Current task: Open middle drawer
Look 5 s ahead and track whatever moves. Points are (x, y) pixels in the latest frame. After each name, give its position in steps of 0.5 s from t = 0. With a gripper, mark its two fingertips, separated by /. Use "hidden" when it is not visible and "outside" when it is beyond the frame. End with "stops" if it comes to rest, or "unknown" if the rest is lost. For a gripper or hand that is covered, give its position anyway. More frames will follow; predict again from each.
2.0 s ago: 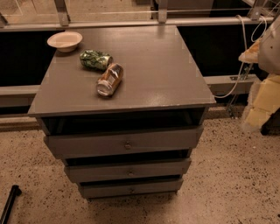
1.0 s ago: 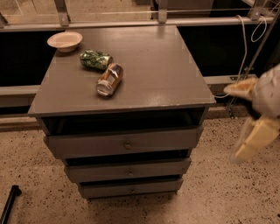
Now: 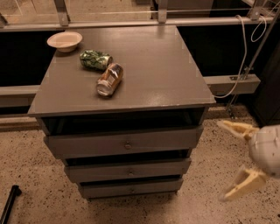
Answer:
robot gripper: (217, 123)/(220, 199) (207, 136)/(205, 210) (190, 144)/(191, 212) (170, 157)/(175, 219) (164, 168)/(172, 222) (166, 170)/(174, 222) (167, 172)/(176, 222) (168, 171)/(176, 218) (165, 166)/(174, 209) (168, 159)/(177, 201) (171, 154)/(178, 195)

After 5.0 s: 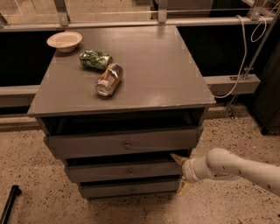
gray wooden drawer: (129, 168) (129, 168) (129, 168) (129, 170) (129, 171) (129, 175) (129, 177) (129, 177) (129, 177) (129, 178) (129, 182)
robot gripper: (171, 154)/(178, 195) (166, 152)/(173, 191) (161, 154)/(167, 185) (161, 159)/(164, 185) (159, 164)/(162, 185) (158, 169)/(164, 194) (158, 163)/(169, 202) (159, 166)/(171, 203) (160, 168)/(172, 204) (162, 173)/(175, 207) (165, 181)/(179, 215)

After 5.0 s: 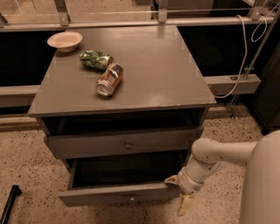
gray wooden drawer: (129, 182) (130, 193) stops
robot gripper: (165, 181)/(179, 215) (169, 198)/(183, 220) (163, 189)/(177, 211) (158, 185)/(166, 198) (154, 181)/(156, 185) (155, 188)/(157, 191) (157, 196)/(159, 200) (158, 198)/(160, 201) (159, 197)/(161, 201) (160, 196)/(162, 200) (158, 195)/(160, 199)

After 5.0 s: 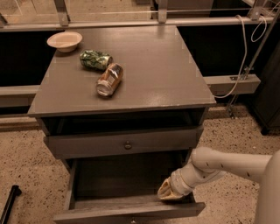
robot gripper: (158, 195)/(160, 199) (147, 189)/(149, 193) (140, 189)/(142, 193) (135, 189)/(137, 193) (132, 189)/(134, 193) (125, 191)/(127, 195) (119, 196)/(120, 199) (116, 201)/(119, 205) (116, 201)/(119, 205) (117, 200)/(119, 204) (119, 198)/(121, 202)

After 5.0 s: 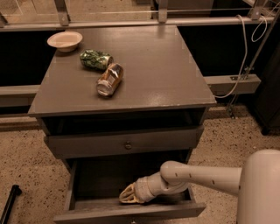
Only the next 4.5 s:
robot gripper: (119, 198)/(121, 202) (121, 190)/(123, 194) (121, 187)/(122, 191) (120, 189)/(122, 193) (121, 196)/(123, 200) (121, 201)/(124, 205) (121, 201)/(123, 205) (120, 202)/(122, 206) (121, 201)/(124, 205) (123, 200)/(125, 205)

